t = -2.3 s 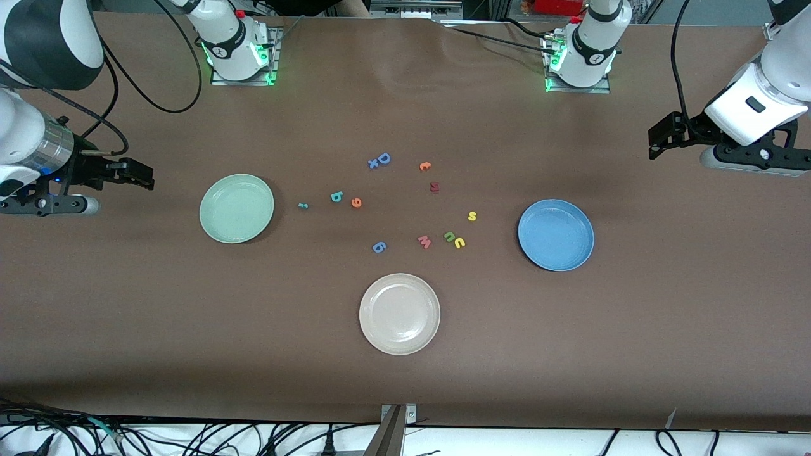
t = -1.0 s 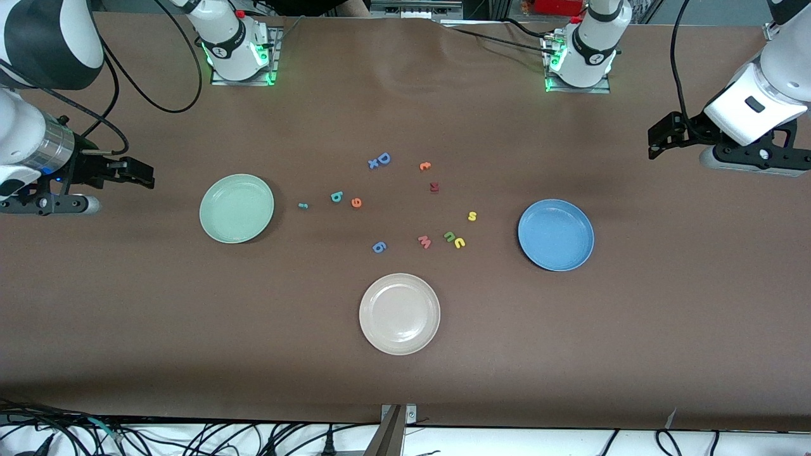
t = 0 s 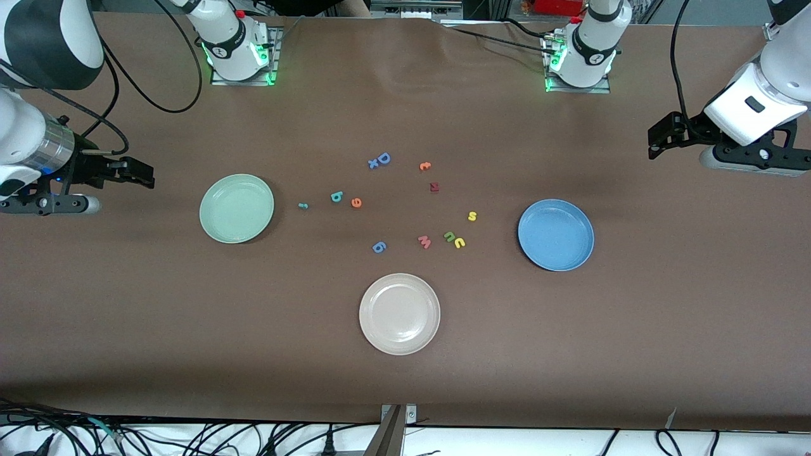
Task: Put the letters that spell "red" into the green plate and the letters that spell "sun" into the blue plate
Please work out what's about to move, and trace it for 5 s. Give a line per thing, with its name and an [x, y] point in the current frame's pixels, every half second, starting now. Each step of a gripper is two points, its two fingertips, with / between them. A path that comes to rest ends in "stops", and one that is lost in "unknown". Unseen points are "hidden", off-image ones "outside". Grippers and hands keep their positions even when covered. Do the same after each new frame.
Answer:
robot's left gripper: [651, 155]/[701, 160] [649, 155]/[700, 160] [584, 166]/[629, 177] [519, 216]/[555, 226] [470, 229]/[502, 236] [453, 212]/[484, 217] [459, 213]/[487, 217] [463, 212]/[486, 215] [467, 213]/[479, 214] [473, 219]/[480, 219] [510, 230]/[518, 231]
robot's right gripper: [106, 185]/[152, 185] [117, 185]/[163, 184] [184, 187]/[226, 193] [239, 188]/[273, 207] [271, 187]/[296, 211] [289, 186]/[308, 207] [299, 198]/[313, 215] [299, 200]/[312, 216] [301, 200]/[313, 214] stops

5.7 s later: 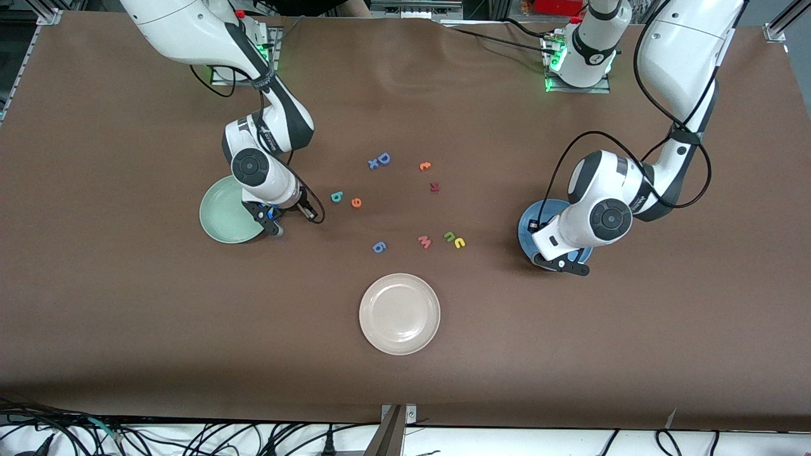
teal letter r: [303, 205] hidden hidden hidden [221, 206] stops
robot's left gripper: [537, 232]/[545, 234] [529, 230]/[551, 236] [494, 227]/[527, 234] [476, 241]/[508, 235] [456, 251]/[482, 239] [451, 249]/[471, 239] [449, 249]/[465, 241] [453, 247]/[461, 243] [455, 245]/[463, 241] [479, 250]/[487, 247] [516, 248]/[525, 247]
robot's right gripper: [307, 207]/[309, 209] [297, 205]/[299, 207] [251, 202]/[254, 204] [211, 201]/[214, 201] [204, 199]/[225, 204] [237, 193]/[268, 204] [284, 188]/[312, 202] [308, 185]/[336, 199] [315, 188]/[342, 201] [322, 189]/[348, 199] [330, 192]/[343, 197]

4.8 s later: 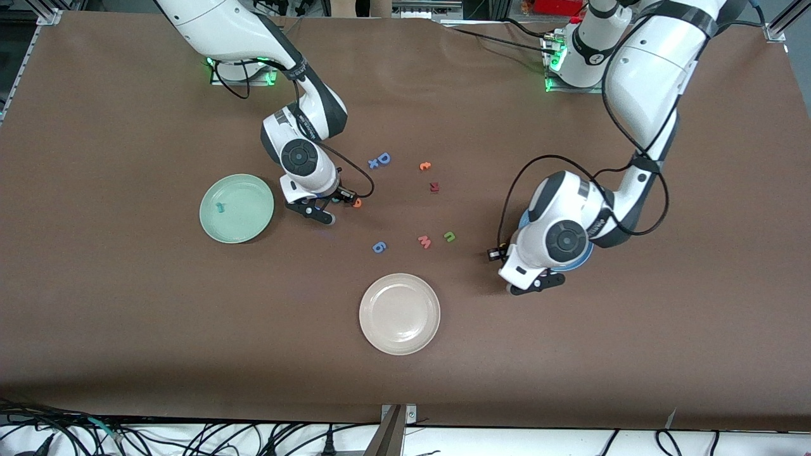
robot's left gripper: [499, 251]/[508, 249] [528, 240]/[537, 240] [550, 229]/[559, 230] [553, 225]/[562, 227] [538, 224]/[562, 230] [483, 214]/[515, 228] [446, 219]/[474, 236] [443, 228]/[467, 245] [438, 227]/[455, 240] [443, 232]/[449, 237] [473, 246]/[481, 251]
robot's right gripper: [328, 191]/[346, 199] [331, 193]/[341, 197] [331, 193]/[340, 197] [292, 197]/[302, 202] [242, 199]/[252, 202] [230, 197]/[246, 201] [237, 194]/[264, 201] [298, 186]/[321, 197] [334, 191]/[355, 203] [344, 190]/[365, 202] [346, 192]/[365, 203]

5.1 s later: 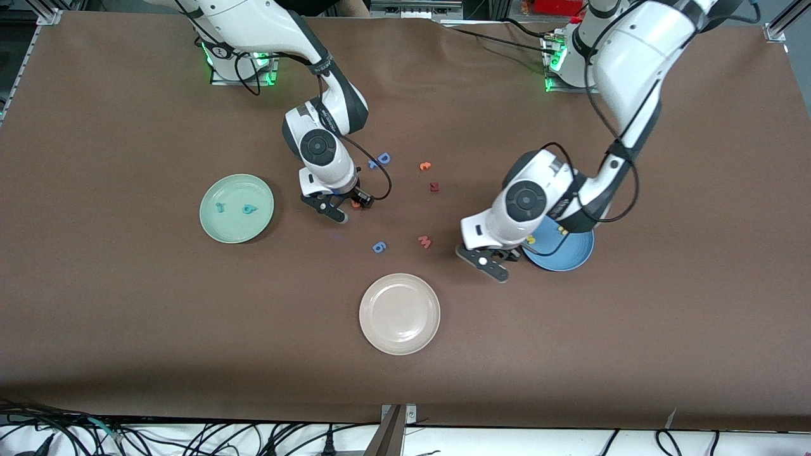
orange letter e: [356, 203] [356, 203] [356, 203] [356, 203] hidden hidden hidden hidden hidden [233, 200] [233, 200]
robot's left gripper: [482, 247]/[491, 252] [547, 237]/[556, 242] [555, 231]/[563, 235] [544, 224]/[553, 228] [537, 221]/[548, 226] [548, 229]/[582, 241] [587, 231]/[631, 238] [616, 218]/[665, 220] [646, 215]/[693, 214] [661, 202]/[710, 198] [653, 177]/[703, 174]
robot's right gripper: [346, 193]/[365, 203] [348, 197]/[367, 208] [353, 201]/[364, 207] [355, 202]/[363, 206] [311, 206]/[321, 210] [255, 204]/[266, 207] [226, 197]/[237, 199] [218, 194]/[239, 197] [201, 199]/[235, 203] [148, 193]/[188, 199] [104, 184]/[149, 189]

